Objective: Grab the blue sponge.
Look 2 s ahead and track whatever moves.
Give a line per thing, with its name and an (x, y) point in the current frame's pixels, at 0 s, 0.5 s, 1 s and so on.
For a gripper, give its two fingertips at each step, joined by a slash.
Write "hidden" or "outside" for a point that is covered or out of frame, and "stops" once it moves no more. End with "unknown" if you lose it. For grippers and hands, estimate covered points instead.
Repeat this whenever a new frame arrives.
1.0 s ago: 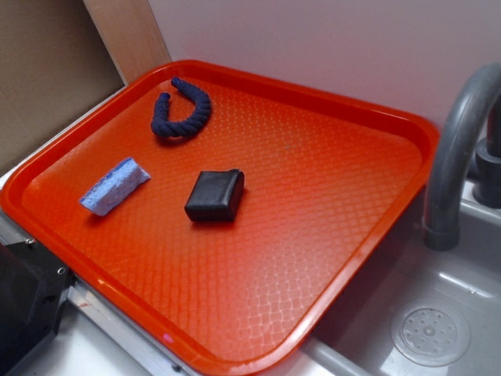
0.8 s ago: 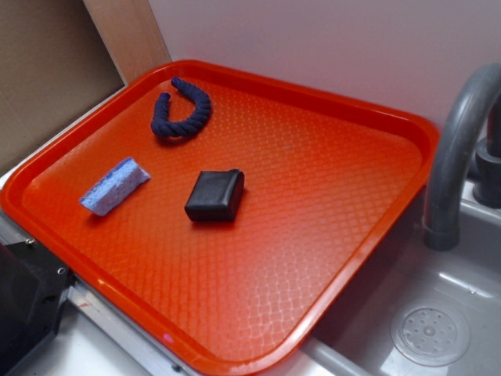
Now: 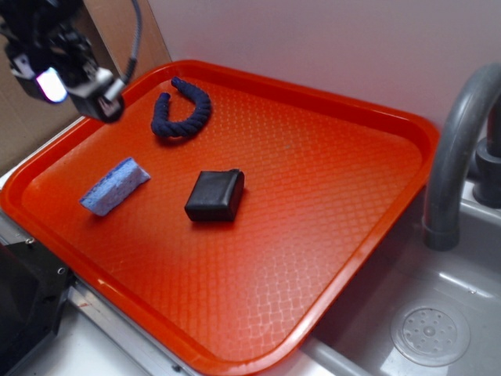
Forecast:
blue sponge: (114, 186) (114, 186) (114, 186) (109, 168) (103, 150)
robot's right gripper: (61, 97)/(105, 109) (89, 135)/(132, 154) (106, 167)/(144, 189) (118, 174)/(141, 189) (111, 136)/(133, 148)

